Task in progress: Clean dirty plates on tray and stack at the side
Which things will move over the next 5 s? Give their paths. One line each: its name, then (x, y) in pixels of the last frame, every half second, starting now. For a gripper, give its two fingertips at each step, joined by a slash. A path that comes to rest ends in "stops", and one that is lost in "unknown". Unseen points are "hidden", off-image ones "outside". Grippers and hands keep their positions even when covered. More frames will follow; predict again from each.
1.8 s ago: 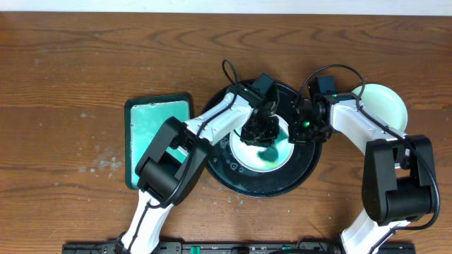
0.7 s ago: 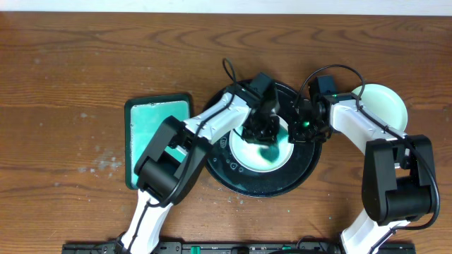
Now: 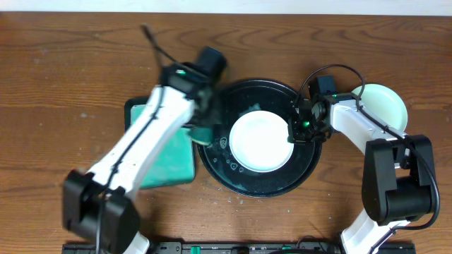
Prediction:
white plate: (261, 142) (261, 142) (189, 103) (155, 104) (144, 101) (140, 96) (136, 90) (134, 88) (133, 88) (133, 89) (197, 80)
green and yellow sponge: (202, 133) (156, 152) (156, 149) (155, 147) (154, 145) stops
robot's left gripper: (199, 120)/(201, 120) (149, 137)/(161, 132) (126, 118)/(153, 108) (104, 138)/(136, 127) stops
robot's right gripper: (290, 139)/(290, 139) (288, 133)/(288, 133) (226, 76)/(226, 76) (180, 84)/(180, 84) (174, 79)/(174, 79) (169, 77)/(169, 77) (166, 72)/(166, 72) (164, 73)/(164, 73) (164, 73)/(164, 73) (165, 72)/(165, 72) (169, 68)/(169, 68)

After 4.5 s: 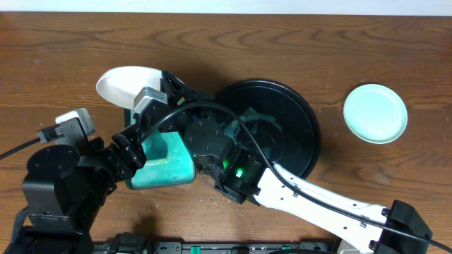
white plate: (133, 89) (197, 80) (262, 71) (322, 71) (367, 106) (376, 114) stops
robot's left gripper: (103, 138)/(136, 127) (103, 138)/(136, 127) (103, 138)/(136, 127) (103, 138)/(136, 127) (103, 138)/(136, 127) (103, 138)/(136, 127) (103, 138)/(136, 127) (103, 138)/(136, 127) (103, 138)/(136, 127) (103, 138)/(136, 127) (95, 126)/(128, 114)
robot's right gripper: (165, 72)/(165, 72) (169, 68)/(169, 68) (207, 67)/(207, 67) (383, 82)/(383, 82) (393, 113)/(408, 133) (322, 85)/(351, 92) (319, 115)/(358, 105) (313, 157)/(350, 147) (310, 150)/(347, 140) stops

